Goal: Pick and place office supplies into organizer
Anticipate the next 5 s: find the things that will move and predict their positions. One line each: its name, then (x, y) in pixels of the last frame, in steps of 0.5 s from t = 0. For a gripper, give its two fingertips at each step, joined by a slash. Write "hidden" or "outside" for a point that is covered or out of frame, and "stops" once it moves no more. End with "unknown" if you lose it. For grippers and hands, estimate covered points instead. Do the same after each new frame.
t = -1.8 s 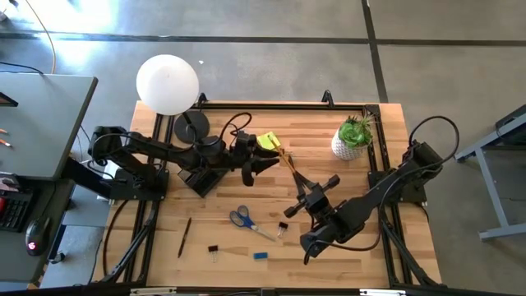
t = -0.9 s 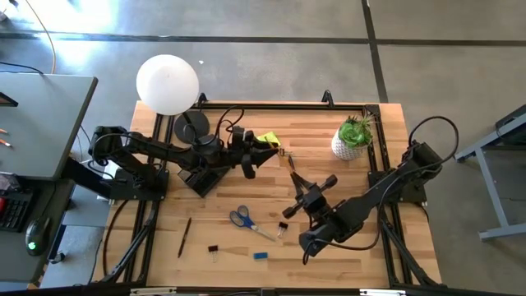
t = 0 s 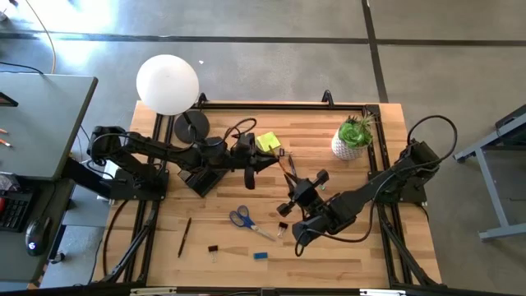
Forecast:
orange pencil: (279, 161) (247, 161) (215, 160) (197, 150) (200, 157) (203, 160) (204, 161) (203, 163) (202, 165) stops
robot's left gripper: (279, 159)/(279, 159) (260, 162)/(260, 162) (222, 159)/(222, 160) (197, 146)/(197, 146) (202, 150)/(202, 150) (204, 155)/(205, 156) (208, 157)/(209, 158) (211, 155)/(212, 157) (213, 154)/(216, 162) (223, 160)/(223, 170) (233, 191)/(231, 199)
robot's right gripper: (285, 175)/(286, 173) (284, 178)/(287, 175) (283, 180)/(286, 177) (284, 182)/(287, 179) (283, 184)/(286, 181) (283, 185)/(286, 182) (283, 183)/(286, 180) (283, 179)/(286, 176) (282, 195)/(285, 192) (280, 199)/(283, 196) (262, 219)/(263, 216)

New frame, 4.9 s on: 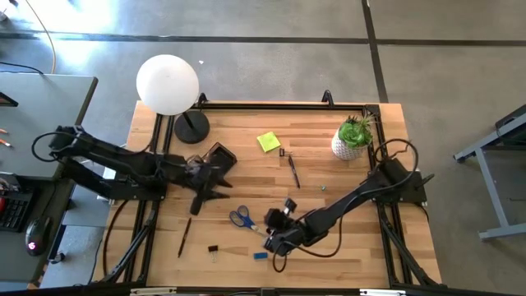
robot's left gripper: (232, 188)/(230, 196) (245, 190)/(242, 199) (250, 211)/(245, 218) (249, 204)/(246, 208) (247, 207)/(245, 210) (246, 212)/(244, 215) (246, 214)/(243, 217) (246, 214)/(243, 217) (247, 212)/(245, 215) stops
robot's right gripper: (262, 220)/(264, 217) (278, 193)/(281, 190) (292, 184)/(295, 182) (294, 180)/(297, 178) (293, 175)/(302, 172) (299, 166)/(306, 165) (293, 171)/(299, 169) (292, 174)/(298, 172) stops

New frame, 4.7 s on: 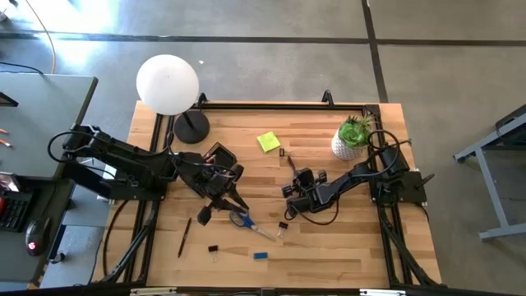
black pen: (294, 171) (295, 167) (297, 163) (297, 160) (296, 165) (295, 169) (288, 170) (279, 170) (268, 169) (258, 170) (257, 175)
robot's left gripper: (248, 210)/(246, 213) (249, 209)/(247, 212) (247, 211)/(246, 214) (247, 212)/(245, 215) (255, 191)/(254, 194) (256, 167)/(255, 169) (254, 157)/(254, 159) (255, 159)/(255, 162) (250, 164)/(250, 167) (254, 168)/(250, 179) (252, 171)/(247, 188)
robot's right gripper: (294, 174)/(296, 174) (293, 174)/(294, 174) (289, 166)/(290, 166) (300, 166)/(301, 166) (301, 174)/(302, 173) (299, 176)/(300, 175) (288, 176)/(289, 175) (279, 177)/(280, 176) (275, 173)/(276, 172) (261, 175)/(262, 173) (262, 178)/(263, 176)

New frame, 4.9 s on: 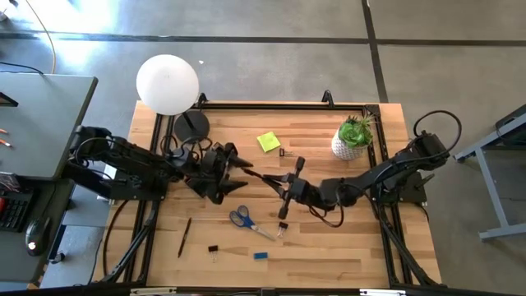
black pen: (258, 175) (255, 175) (252, 175) (251, 176) (251, 175) (245, 172) (218, 164) (196, 153) (195, 156) (193, 159) (193, 160)
robot's left gripper: (253, 168)/(248, 185) (252, 172)/(248, 186) (253, 173)/(251, 183) (253, 176)/(253, 178) (254, 175)/(254, 177) (251, 173)/(251, 175) (220, 161)/(220, 163) (192, 150)/(193, 152) (191, 157)/(192, 159) (193, 161)/(193, 162) (191, 156)/(195, 164)

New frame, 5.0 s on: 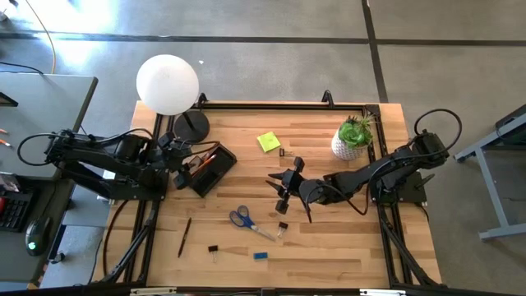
robot's left gripper: (191, 156)/(195, 164) (191, 155)/(195, 165) (200, 151)/(205, 161) (213, 154)/(216, 165) (215, 150)/(219, 161) (213, 147)/(218, 157) (214, 153)/(215, 153) (214, 150)/(214, 151) (209, 148)/(209, 148) (201, 149)/(201, 149) (198, 150)/(198, 150)

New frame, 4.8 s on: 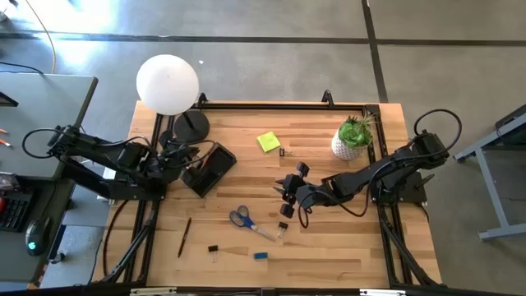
robot's left gripper: (199, 149)/(199, 150) (200, 149)/(200, 149) (200, 148)/(201, 149) (200, 149)/(201, 150) (200, 149)/(201, 150) (200, 150)/(201, 150) (200, 150)/(201, 150) (200, 151)/(202, 154) (199, 149)/(204, 156) (207, 153)/(210, 161) (207, 155)/(211, 163)

